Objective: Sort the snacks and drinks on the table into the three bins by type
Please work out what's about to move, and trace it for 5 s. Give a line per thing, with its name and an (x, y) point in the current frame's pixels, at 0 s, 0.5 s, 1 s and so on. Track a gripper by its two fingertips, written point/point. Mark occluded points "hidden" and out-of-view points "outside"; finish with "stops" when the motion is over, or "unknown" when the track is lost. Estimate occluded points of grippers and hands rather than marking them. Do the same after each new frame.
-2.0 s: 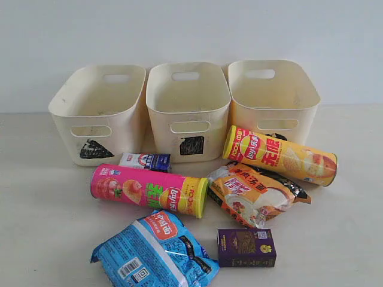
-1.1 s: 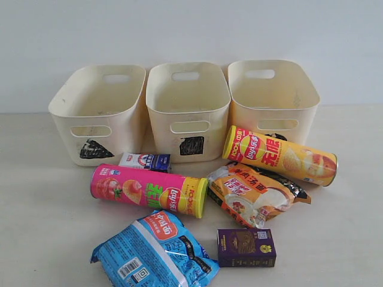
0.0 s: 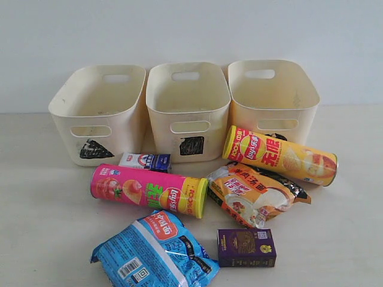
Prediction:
purple drink carton: (247, 248) (247, 248) (247, 248) (247, 248) (247, 248) (247, 248) (247, 247) (243, 227) (203, 117) (175, 43) (171, 47)
robot's right gripper: outside outside outside (301, 162)/(302, 162) (263, 225)/(264, 224) (230, 257)/(242, 213) (234, 268)/(243, 226) (238, 256)/(243, 232) (199, 128)/(209, 104) (167, 57)/(187, 39) (161, 56)/(183, 46)

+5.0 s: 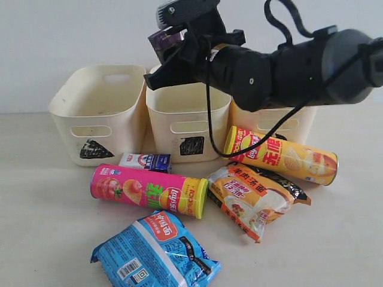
purple drink carton: (171, 47) (195, 65) (196, 99) (186, 132) (186, 132) (186, 132) hidden hidden (186, 132) stops
robot's right gripper: (161, 56)/(183, 46) (187, 76)/(208, 71) (186, 78)/(220, 72) (196, 57)/(196, 57) (188, 161)/(188, 161) (196, 207)/(206, 203) (142, 261)/(189, 229) (119, 276)/(166, 221) outside/(170, 244) outside/(161, 252) (141, 286)/(161, 255)

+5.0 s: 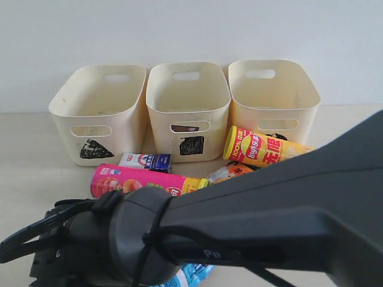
blue noodle packet: (152, 257) (127, 239) (133, 166) (229, 84) (266, 32) (261, 55) (255, 86) (251, 103) stops
pink chips can: (149, 190) hidden (144, 199) (146, 196) stops
robot's right gripper: (141, 286)/(161, 255) (124, 241)/(138, 225) (133, 168)/(150, 153) (235, 78)/(251, 68) (260, 16)/(276, 10) (258, 50)/(269, 46) (244, 79)/(269, 69) (294, 45)/(294, 45) (295, 81)/(295, 81) (313, 109)/(313, 109) (346, 164)/(346, 164)

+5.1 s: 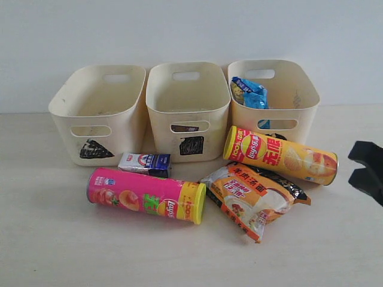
orange noodle packet: (255, 196) (255, 196) (255, 196) (254, 196) (251, 195) (240, 189) (239, 189) (251, 205) (264, 206) (272, 200) (273, 211)
pink chips can: (146, 196) (146, 195) (147, 195) (146, 195) (146, 196) (146, 196) (145, 197) (140, 207) (134, 221) (130, 228) (132, 225)
yellow chips can: (280, 155) (280, 155) (280, 155) (280, 155) (280, 155) (278, 155) (282, 153) (286, 155) (288, 161) (288, 169) (287, 173)
robot's right gripper: (352, 178)/(352, 178) (353, 156)/(353, 156) (322, 192)/(322, 192) (287, 194)/(297, 234) (263, 184)/(274, 225) (254, 178)/(263, 210) (260, 196)/(261, 197) (274, 212)/(275, 213) (282, 196)/(282, 196) (287, 173)/(287, 173) (280, 154)/(280, 154)

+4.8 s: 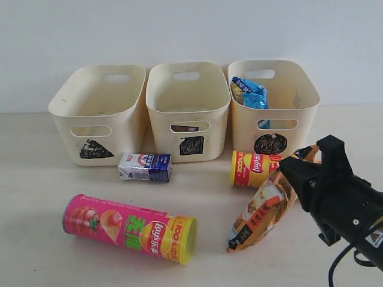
orange noodle packet: (271, 200) (277, 227) (277, 233) (278, 236) (278, 236) (275, 234) (262, 222) (256, 213) (260, 199) (261, 147) (281, 65)
pink chips can: (130, 228) (135, 219) (144, 201) (148, 192) (148, 192) (146, 197) stops
yellow chips can: (287, 172) (287, 174) (288, 166) (288, 167) (288, 170) (288, 170) (286, 164) (278, 164) (277, 165) (276, 171) (275, 178)
robot's right gripper: (284, 164)/(284, 164) (274, 156)/(274, 156) (261, 166)/(271, 191) (278, 201)/(313, 239) (310, 250)/outside (288, 221)/(316, 267) (275, 197)/(294, 234) (271, 203)/(281, 216) (275, 192)/(286, 202) (280, 133)/(291, 144) (298, 39)/(310, 50)

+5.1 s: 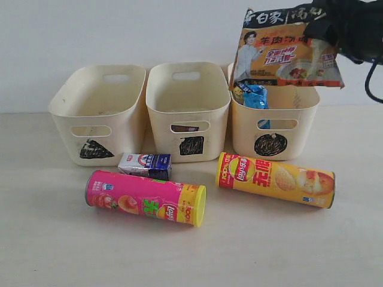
orange noodle packet: (285, 48) (307, 50) (311, 53) (304, 68) (296, 84) (289, 99) stops
robot's right gripper: (305, 27)/(318, 38) (318, 30)/(333, 35) (315, 34)/(331, 35) (297, 34)/(333, 34) (347, 39)/(347, 39) (373, 104)/(373, 104) outside outside outside outside outside

